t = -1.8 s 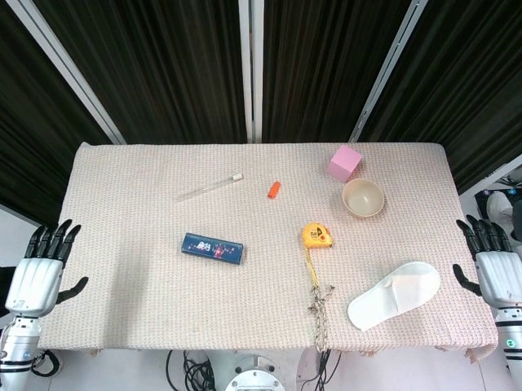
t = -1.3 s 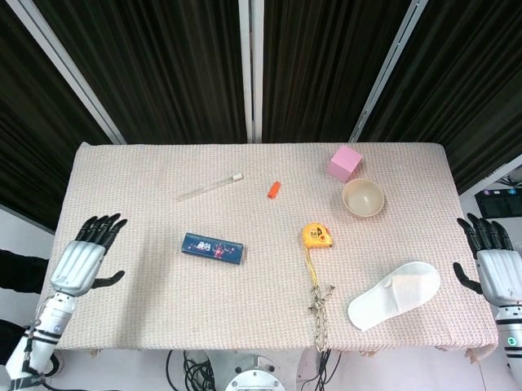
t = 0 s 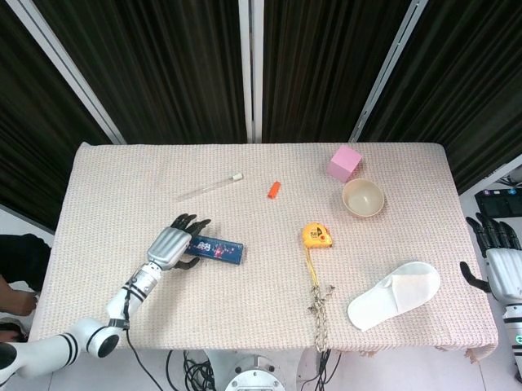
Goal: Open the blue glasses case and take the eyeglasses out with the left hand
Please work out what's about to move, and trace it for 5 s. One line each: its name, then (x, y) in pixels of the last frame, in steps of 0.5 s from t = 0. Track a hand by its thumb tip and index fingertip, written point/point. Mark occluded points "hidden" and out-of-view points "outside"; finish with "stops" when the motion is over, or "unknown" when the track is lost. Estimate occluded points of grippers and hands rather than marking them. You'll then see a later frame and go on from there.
blue glasses case: (213, 248) (212, 248) (199, 247) (185, 253) (190, 267) (190, 267) (190, 267) (190, 267) (192, 265) (193, 262) (190, 258)
left robot hand: (198, 258)/(210, 221) (197, 256)/(210, 220) (186, 257)/(194, 221) (173, 267)/(170, 229) (178, 283)/(176, 242) (175, 283)/(178, 241) (179, 283)/(180, 243) (179, 282)/(180, 243) (180, 280)/(179, 241) (180, 276)/(177, 238) (173, 266)/(170, 230)

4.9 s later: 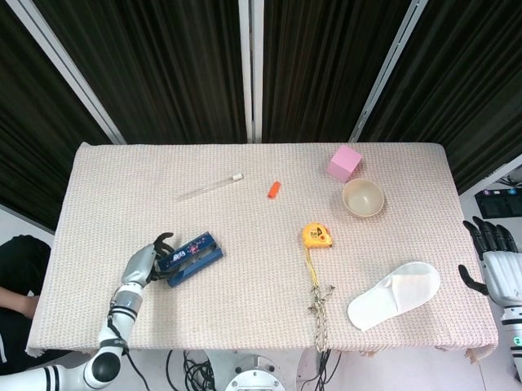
blue glasses case: (190, 259) (188, 253) (187, 250) (186, 249) (186, 249) (186, 249) (186, 249) (180, 249) (167, 251) (159, 254) (155, 257)
wire-rimmed eyeglasses: (193, 261) (193, 258) (193, 258) (193, 258) (193, 258) (193, 258) (193, 258) (188, 257) (178, 253) (170, 248) (162, 246)
left robot hand: (175, 271)/(173, 235) (166, 243)/(161, 209) (164, 231)/(161, 194) (162, 256)/(167, 214) (165, 281)/(178, 242) (191, 294)/(210, 259) (212, 292)/(236, 258) (205, 276)/(226, 241) (193, 259)/(207, 222) (177, 248)/(188, 210) (162, 242)/(170, 206)
human hand: outside outside outside outside outside outside outside outside (57, 211)/(64, 221) (54, 198)/(56, 204) outside

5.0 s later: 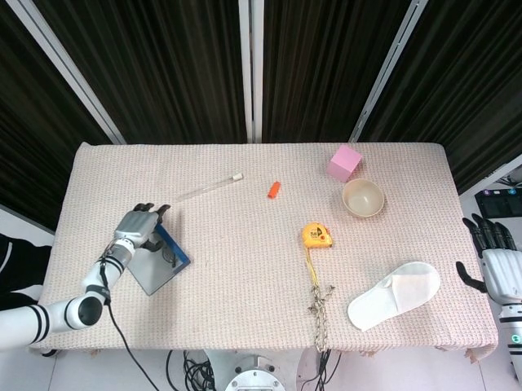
blue glasses case: (155, 257) (155, 273) (157, 285) (160, 290) (160, 290) (160, 290) (160, 290) (161, 288) (163, 286) (168, 282) (177, 274)
wire-rimmed eyeglasses: (162, 246) (158, 258) (153, 270) (153, 277) (153, 277) (153, 277) (153, 277) (155, 275) (158, 271) (163, 267) (172, 261)
left robot hand: (162, 242)/(170, 206) (153, 254)/(159, 220) (147, 267)/(154, 230) (148, 275)/(156, 235) (153, 274)/(155, 245) (154, 272)/(153, 256) (153, 272)/(152, 260) (154, 270)/(154, 259) (157, 268)/(158, 257) (163, 264)/(162, 254) (171, 257)/(170, 247)

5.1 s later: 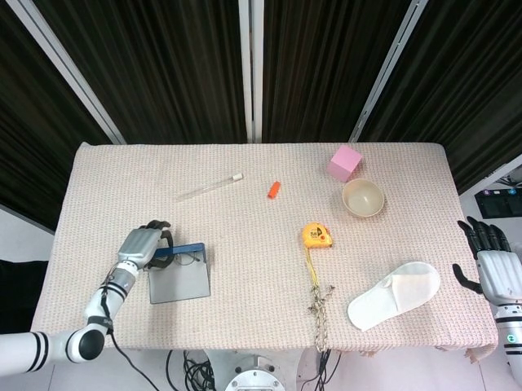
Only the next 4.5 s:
blue glasses case: (179, 273) (186, 264) (184, 260) (183, 258) stops
wire-rimmed eyeglasses: (174, 260) (181, 252) (180, 260) (176, 281) (175, 281) (175, 281) (175, 281) (175, 281) (174, 282) (176, 286)
left robot hand: (172, 257)/(171, 246) (178, 249)/(177, 239) (180, 244)/(181, 234) (179, 243)/(182, 222) (177, 246)/(181, 207) (175, 259)/(179, 225) (166, 287)/(172, 261) (172, 288)/(177, 267) (176, 287)/(177, 276) (178, 292)/(176, 286)

